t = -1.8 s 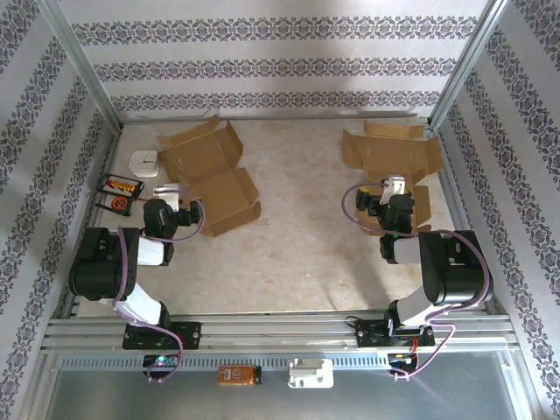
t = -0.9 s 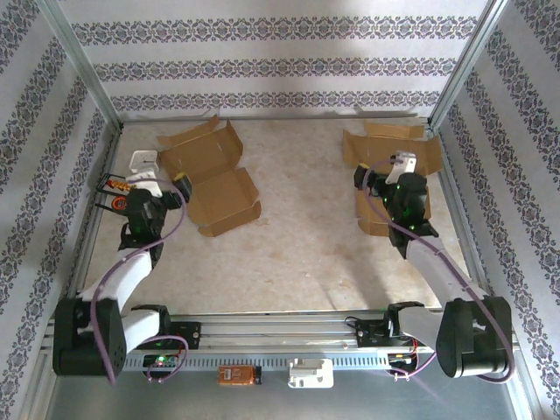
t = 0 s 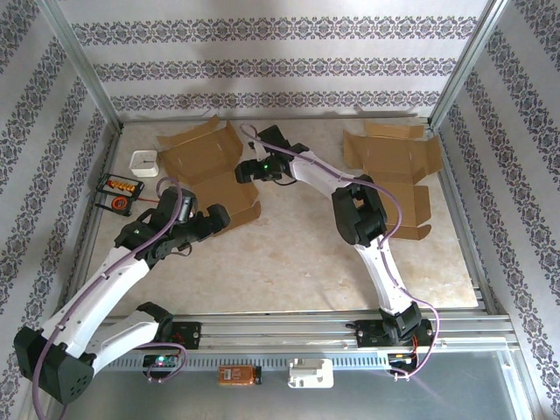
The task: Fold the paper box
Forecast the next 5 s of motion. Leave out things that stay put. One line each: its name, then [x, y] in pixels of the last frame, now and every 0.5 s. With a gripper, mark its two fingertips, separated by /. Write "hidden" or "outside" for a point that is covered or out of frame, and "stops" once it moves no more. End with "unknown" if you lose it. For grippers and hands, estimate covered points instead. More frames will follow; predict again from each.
brown cardboard box: [209, 178] [209, 178] [249, 190] [262, 207] [270, 214] [270, 203] [271, 197] [272, 203] [271, 201] stops
robot's left gripper: [197, 233]/[225, 218] [195, 234]/[222, 219] [193, 231]/[220, 214] [192, 221]/[215, 205] [219, 206]/[226, 201] [223, 196]/[223, 196] [225, 170]/[225, 170] [227, 170]/[227, 170] [226, 168]/[227, 169] [207, 167]/[219, 164] [224, 163]/[226, 160]
robot's right gripper: [241, 177]/[261, 175] [247, 191]/[252, 191] [285, 203]/[285, 203] [310, 235]/[311, 235] [311, 235]/[313, 234] [308, 206]/[332, 199] [292, 173]/[306, 146] [280, 158]/[282, 132] [283, 152]/[283, 151] [278, 152]/[278, 151] [278, 149]/[278, 149]

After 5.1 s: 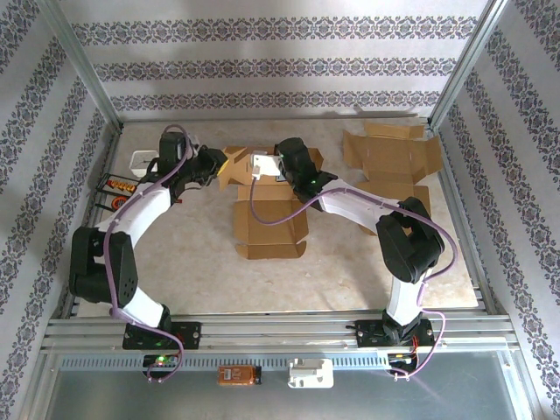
brown cardboard box: [271, 198] [273, 199] [273, 199] [273, 199] [275, 200] [276, 200] [276, 200] [277, 200] [276, 203] [274, 209] [271, 211]
robot's left gripper: [227, 161]/[228, 159] [251, 163]/[252, 161] [249, 170]/[253, 166] [239, 199]/[248, 195] [237, 193]/[253, 190] [256, 193]/[266, 191] [216, 176]/[234, 174] [215, 174]/[233, 177] [233, 165]/[240, 168] [238, 180]/[239, 181] [239, 173]/[240, 173]
robot's right gripper: [278, 150]/[278, 150] [279, 152]/[279, 151] [280, 152]/[280, 151] [281, 154]/[281, 153] [282, 156]/[282, 156] [282, 156]/[282, 155] [284, 155]/[284, 154] [287, 154]/[287, 153] [289, 156]/[289, 156] [275, 182]/[281, 165] [300, 136]/[320, 131]

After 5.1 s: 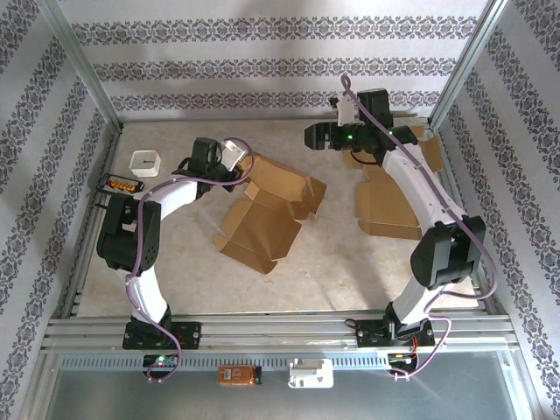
brown cardboard box: [270, 210] [271, 209] [271, 211] [271, 213] [272, 213] [272, 216] [273, 221] stops
robot's left gripper: [241, 171]/[241, 171] [245, 170]/[246, 170] [248, 173]/[248, 174] [248, 177]/[248, 177] [248, 177]/[248, 177] [249, 182]/[250, 181] [249, 192]/[250, 192] [243, 202]/[255, 203] [213, 173]/[230, 179] [234, 178]/[244, 190] [247, 186]/[253, 196]
robot's right gripper: [304, 137]/[324, 136] [291, 162]/[304, 166] [282, 173]/[296, 175] [281, 174]/[293, 174] [284, 171]/[297, 170] [281, 176]/[295, 174] [278, 182]/[291, 177] [278, 184]/[292, 178] stops

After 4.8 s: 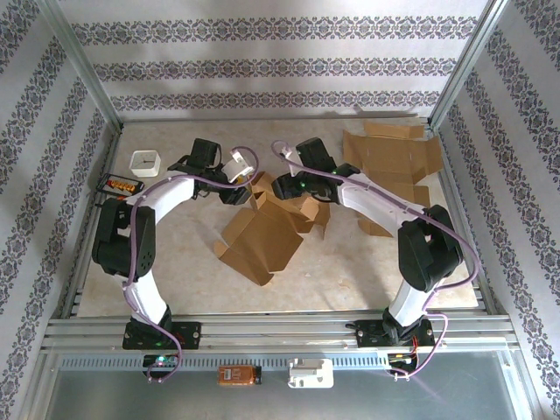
robot's left gripper: [242, 182]/[250, 194] [252, 187]/[257, 196] [259, 189]/[263, 195] [267, 186]/[271, 193] [271, 185]/[271, 185] [263, 191]/[263, 192] [262, 193]/[262, 193] [261, 193]/[262, 193] [251, 199]/[260, 205] [243, 186]/[255, 197] [218, 170]/[229, 181]
robot's right gripper: [276, 187]/[291, 181] [277, 186]/[289, 183] [275, 184]/[287, 182] [277, 181]/[289, 181] [279, 178]/[291, 178] [289, 180]/[308, 173] [280, 197]/[297, 182] [287, 195]/[299, 183] [287, 194]/[295, 185] stops

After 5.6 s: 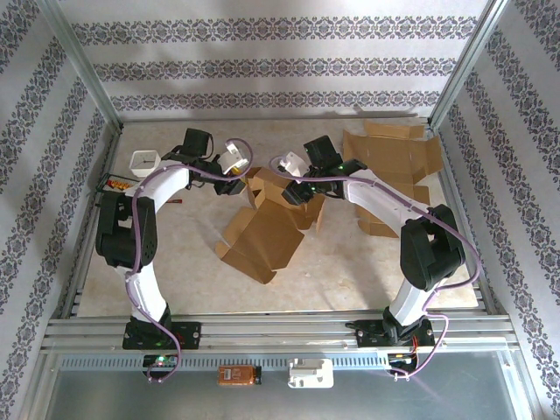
robot's left gripper: [242, 176]/[246, 185] [254, 184]/[257, 193] [256, 187]/[259, 196] [261, 185]/[266, 191] [267, 178]/[268, 179] [268, 177]/[268, 178] [262, 178]/[263, 179] [255, 191]/[256, 191] [244, 196]/[257, 198] [231, 192]/[254, 193] [241, 170]/[258, 161]
robot's right gripper: [285, 195]/[292, 186] [285, 194]/[292, 185] [286, 194]/[293, 184] [285, 194]/[292, 184] [286, 191]/[294, 181] [284, 192]/[295, 181] [283, 178]/[304, 167] [296, 188]/[317, 189] [301, 188]/[322, 191] [297, 178]/[319, 182] [298, 172]/[317, 183]

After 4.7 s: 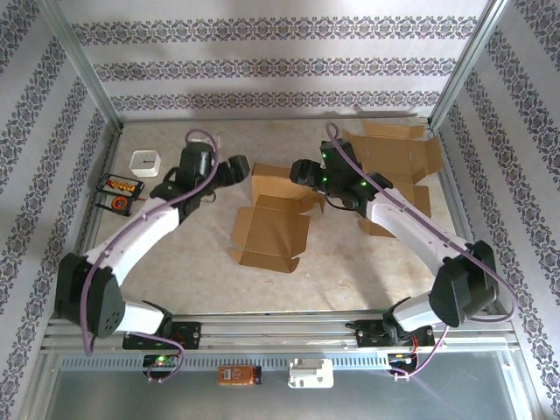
robot's left gripper: [224, 170]/[245, 164] [249, 174]/[263, 166] [249, 182]/[261, 174] [247, 183]/[258, 174] [247, 182]/[258, 174] [247, 182]/[258, 174] [247, 182]/[258, 175] [247, 182]/[257, 174] [247, 182]/[257, 174] [241, 183]/[257, 173] [245, 194]/[257, 190]
robot's right gripper: [296, 171]/[317, 179] [295, 170]/[311, 180] [291, 172]/[303, 180] [288, 178]/[300, 186] [299, 193]/[314, 199] [298, 207]/[315, 211] [290, 201]/[307, 203] [279, 201]/[293, 202] [288, 204]/[310, 204] [314, 201]/[334, 200] [314, 196]/[322, 195]

